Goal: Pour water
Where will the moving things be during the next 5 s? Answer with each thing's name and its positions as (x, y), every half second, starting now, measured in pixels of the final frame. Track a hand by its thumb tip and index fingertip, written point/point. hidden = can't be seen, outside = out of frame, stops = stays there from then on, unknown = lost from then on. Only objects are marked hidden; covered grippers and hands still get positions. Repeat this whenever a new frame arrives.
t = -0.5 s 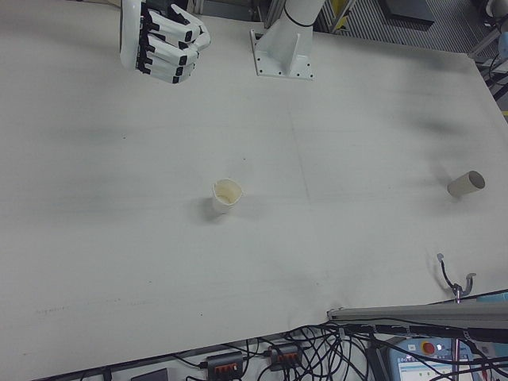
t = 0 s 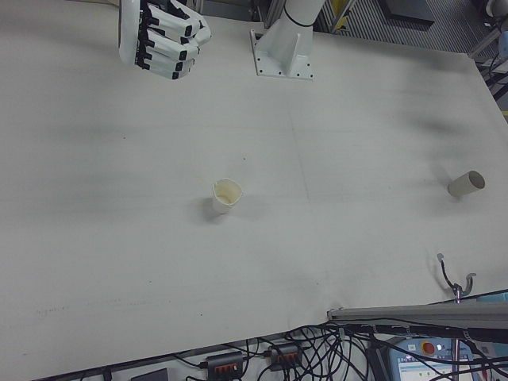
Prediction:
beige cylindrical cup: (466, 184) (466, 184) (466, 184) (466, 184) (466, 184) (466, 184) (465, 184) (464, 183) (463, 182) (466, 179) (472, 173)
left robot hand: (193, 44)/(182, 34) (209, 37)/(172, 50) (224, 31)/(162, 66) (239, 26)/(156, 81) (247, 35)/(173, 88) (247, 35)/(184, 93) (248, 35)/(191, 97) (248, 35)/(194, 99) (248, 36)/(197, 101) (249, 38)/(201, 106) (250, 44)/(206, 113)
right robot hand: outside outside outside outside outside (471, 153)/(500, 199) (467, 154)/(493, 198) (461, 156)/(479, 196) (454, 158)/(466, 194) (453, 161)/(461, 190) (459, 163)/(467, 184)

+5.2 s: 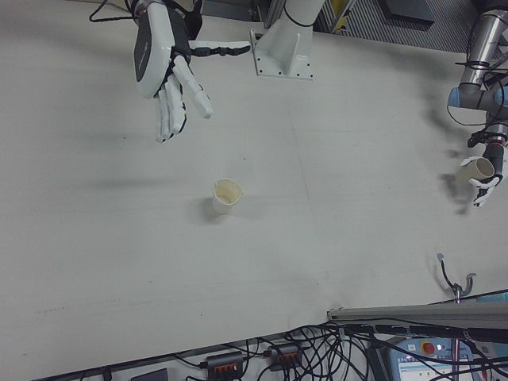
white paper cup: (226, 196) (226, 196) (226, 196) (226, 196) (226, 196) (226, 195) (227, 192) (228, 189) (237, 179) (245, 168) (252, 160)
beige cylindrical cup: (475, 171) (479, 167) (483, 164) (485, 163) (485, 163) (485, 163) (484, 163) (481, 164) (457, 166) (432, 168) (414, 170)
left robot hand: (250, 47)/(208, 117) (241, 93)/(208, 160) (233, 140)/(209, 202) (230, 162)/(211, 221) (232, 169)/(216, 226) (236, 173)/(223, 218) (240, 175)/(231, 207) (245, 177)/(240, 195) (253, 167)/(248, 188) (260, 157)/(257, 181) (266, 149)/(263, 175)
right robot hand: (461, 164)/(470, 181) (465, 162)/(474, 177) (469, 159)/(478, 174) (470, 158)/(479, 172) (470, 158)/(479, 172) (470, 158)/(479, 172) (470, 158)/(479, 172) (467, 158)/(476, 172) (443, 159)/(450, 174) (419, 160)/(424, 176) (401, 161)/(405, 178)

